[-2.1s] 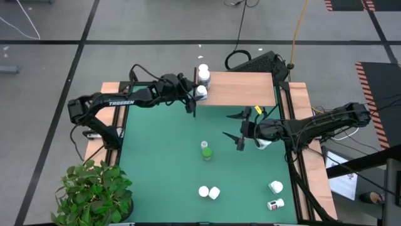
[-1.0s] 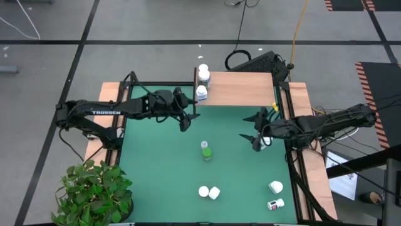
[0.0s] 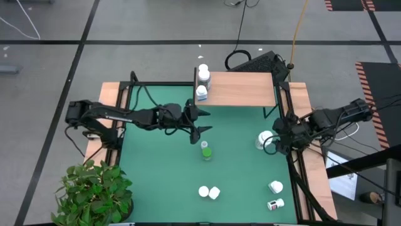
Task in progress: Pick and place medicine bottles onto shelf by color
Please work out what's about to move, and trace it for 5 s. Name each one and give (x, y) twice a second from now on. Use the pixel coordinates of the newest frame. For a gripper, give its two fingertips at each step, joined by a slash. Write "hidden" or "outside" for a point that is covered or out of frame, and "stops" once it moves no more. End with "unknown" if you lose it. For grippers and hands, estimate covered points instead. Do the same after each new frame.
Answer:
large white bottle with purple label: (263, 141) (263, 141) (263, 140) (262, 138) (260, 138) (248, 137) (234, 136) (232, 135) stops
robot's left gripper: (210, 114)/(213, 127) (214, 116)/(216, 128) (215, 122)/(217, 134) (215, 122)/(217, 134) (215, 122)/(216, 134) (215, 122)/(216, 135) (216, 127)/(216, 140) (215, 126)/(215, 139) (215, 126)/(216, 139) (226, 137)/(226, 149) (227, 136)/(227, 148)
robot's right gripper: (273, 142)/(277, 130) (274, 143)/(279, 131) (263, 150)/(265, 137) (261, 145)/(264, 132) (260, 140)/(263, 131) (247, 140)/(251, 131) (236, 136)/(241, 128) (232, 135)/(237, 125) (239, 137)/(239, 123) (240, 143)/(241, 131) (236, 143)/(236, 132)

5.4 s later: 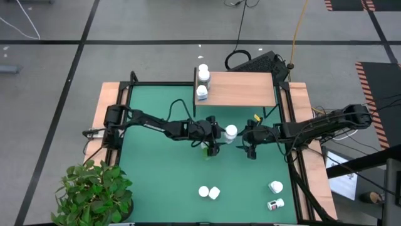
large white bottle with purple label: (230, 134) (230, 135) (230, 135) (229, 135) (230, 135) (226, 129) (226, 98) (225, 74) stops
robot's left gripper: (226, 131)/(226, 143) (223, 131)/(224, 142) (220, 129)/(221, 141) (215, 126)/(216, 139) (213, 124)/(215, 137) (198, 111)/(203, 123) (194, 110)/(200, 121) stops
robot's right gripper: (235, 147)/(236, 137) (234, 151)/(234, 140) (232, 138)/(232, 125) (232, 140)/(229, 125) (230, 139)/(228, 128) (225, 133)/(225, 124) (226, 103)/(229, 93) (224, 73)/(229, 64) (222, 71)/(226, 63) stops

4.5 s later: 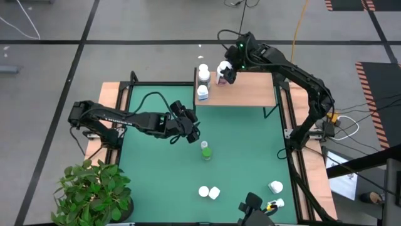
robot's left gripper: (194, 111)/(200, 121) (194, 111)/(200, 122) (194, 111)/(200, 122) (203, 118)/(207, 130) (205, 122)/(207, 135) (204, 120)/(207, 132) (202, 117)/(206, 128) stops
robot's right gripper: (221, 72)/(226, 64) (220, 73)/(225, 65) (227, 74)/(233, 62) (243, 112)/(247, 98) (232, 150)/(231, 136) (216, 158)/(214, 143) (204, 162)/(202, 147) (204, 161)/(202, 148) (206, 159)/(203, 144) (207, 159)/(204, 147) (207, 158)/(205, 148)

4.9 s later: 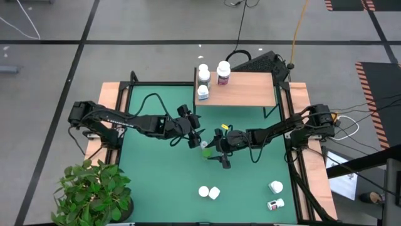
green-capped bottle: (207, 154) (218, 129) (226, 92) (224, 86) (219, 87) stops
square white bottle with blue label: (214, 193) (214, 193) (214, 193) (214, 193) (214, 193) (214, 193) (214, 193) (214, 193) (214, 193) (213, 190) (215, 171)
robot's right gripper: (207, 158)/(205, 148) (213, 141)/(213, 132) (225, 93)/(229, 86) (221, 86)/(225, 79) (219, 85)/(225, 77) (224, 100)/(227, 88) (222, 155)/(220, 143) (220, 187)/(214, 176) (218, 199)/(210, 188) (216, 196)/(211, 189) (217, 174)/(214, 167)

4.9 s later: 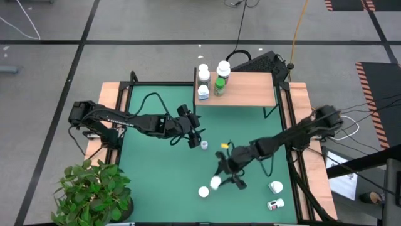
square white bottle with blue label: (215, 183) (218, 124) (219, 97) stops
tiny white bottle: (204, 145) (204, 145) (204, 145) (204, 145) (204, 145) (204, 145) (204, 145) (204, 145) (204, 145) (210, 142) (222, 127)
robot's right gripper: (218, 185)/(213, 178) (218, 114)/(219, 107) (219, 96)/(221, 90) (219, 97)/(222, 89) (218, 95)/(221, 86) (223, 101)/(225, 92) (222, 134)/(222, 123) (212, 148)/(212, 138) (202, 148)/(202, 137) (202, 145)/(203, 140) (221, 132)/(221, 126)

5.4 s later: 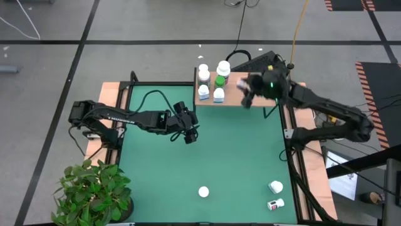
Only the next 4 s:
tiny white bottle: (241, 85) (236, 75) stops
robot's left gripper: (195, 114)/(199, 125) (195, 114)/(198, 126) (194, 114)/(198, 126) (194, 115)/(198, 126) (197, 116)/(201, 128) (206, 132)/(207, 145) (207, 160)/(206, 173) (210, 182)/(206, 195) (208, 185)/(204, 198)
robot's right gripper: (237, 86)/(240, 81) (233, 75)/(236, 71) (232, 76)/(237, 70) (236, 74)/(242, 67) (236, 97)/(240, 89) (231, 128)/(233, 119) (234, 135)/(236, 125) stops

